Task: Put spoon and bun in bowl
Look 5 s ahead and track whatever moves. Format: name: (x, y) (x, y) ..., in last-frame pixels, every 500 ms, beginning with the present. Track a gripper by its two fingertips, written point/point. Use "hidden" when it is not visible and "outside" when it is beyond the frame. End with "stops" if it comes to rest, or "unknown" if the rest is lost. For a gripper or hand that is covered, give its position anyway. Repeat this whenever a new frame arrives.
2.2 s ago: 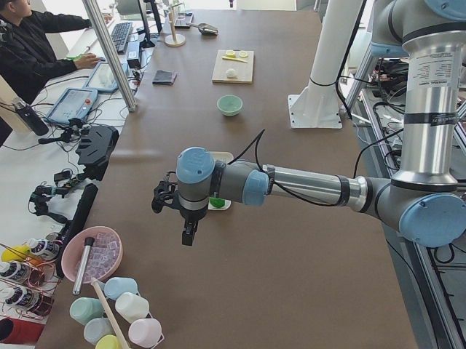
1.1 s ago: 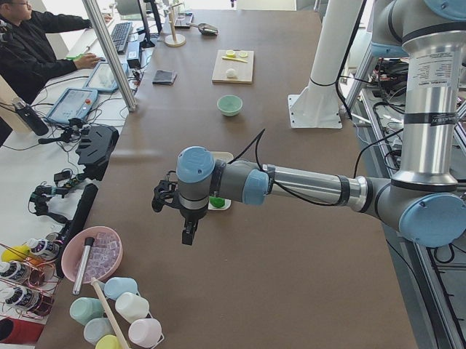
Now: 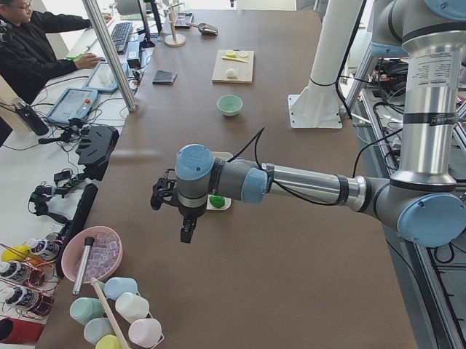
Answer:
robot's left gripper: (188, 239)/(195, 213) (187, 238)/(195, 213) (185, 234)/(194, 209) (178, 208)/(189, 187) (179, 172)/(191, 154) (187, 153)/(196, 136) (199, 157)/(206, 142) (202, 165)/(209, 151) (204, 175)/(212, 160) (204, 174)/(210, 162) (204, 175)/(209, 166)
robot's right gripper: (232, 8)/(234, 2) (232, 8)/(233, 2) (231, 7)/(232, 1) (224, 7)/(225, 1) (220, 9)/(220, 5) (218, 19)/(217, 15) (217, 26)/(216, 22) (216, 32)/(216, 28) (216, 37)/(216, 32) stops

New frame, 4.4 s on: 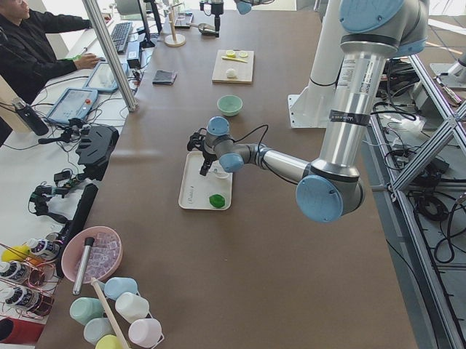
white spoon: (216, 173) (214, 171) (212, 169) (210, 166) (200, 135) (200, 116) (202, 112) (204, 112) (206, 111) (213, 108) (221, 104)
white bun: (231, 73) (231, 73) (231, 73) (231, 73) (231, 73) (231, 73) (231, 73) (229, 71) (228, 69) (224, 67) (221, 65)
robot's left gripper: (204, 175)/(211, 161) (204, 174)/(209, 165) (205, 174)/(208, 168) (199, 165)/(200, 163) (191, 136)/(191, 133) (191, 117)/(191, 114) (192, 113)/(193, 110) (193, 113)/(194, 110) (197, 113)/(197, 110) (204, 105)/(204, 103) (212, 101)/(213, 98)
robot's right gripper: (216, 38)/(216, 33) (217, 38)/(216, 34) (216, 38)/(216, 34) (217, 40)/(217, 35) (221, 52)/(221, 46) (226, 66)/(226, 59) (230, 74)/(230, 67) (231, 75)/(231, 71) (227, 69)/(227, 68) (222, 66)/(222, 65) (219, 66)/(219, 65)

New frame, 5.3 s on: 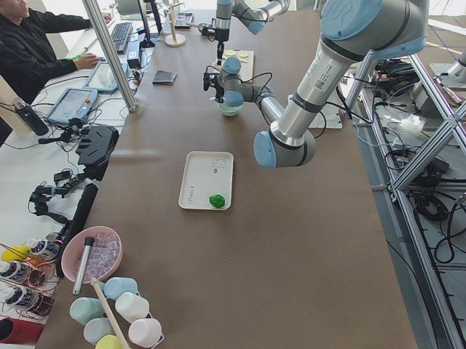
white bun: (219, 64) (219, 65) (222, 68) (224, 80) (226, 92) (229, 102) (232, 108) stops
robot's left gripper: (216, 101)/(216, 98) (218, 101)/(218, 93) (202, 115)/(204, 100) (185, 131)/(190, 115) (179, 137)/(185, 121) (177, 140)/(184, 125) (174, 141)/(180, 125) (165, 162)/(172, 145) (170, 193)/(177, 172) (187, 229)/(192, 205) (190, 242)/(194, 216)
robot's right gripper: (218, 66)/(218, 65) (218, 66)/(218, 65) (219, 73)/(219, 73) (223, 89)/(223, 88) (225, 94)/(225, 93) (225, 99)/(225, 95) (219, 86)/(219, 80) (212, 65)/(212, 57) (218, 44)/(214, 35) (217, 24)/(215, 16) (224, 11)/(222, 4)

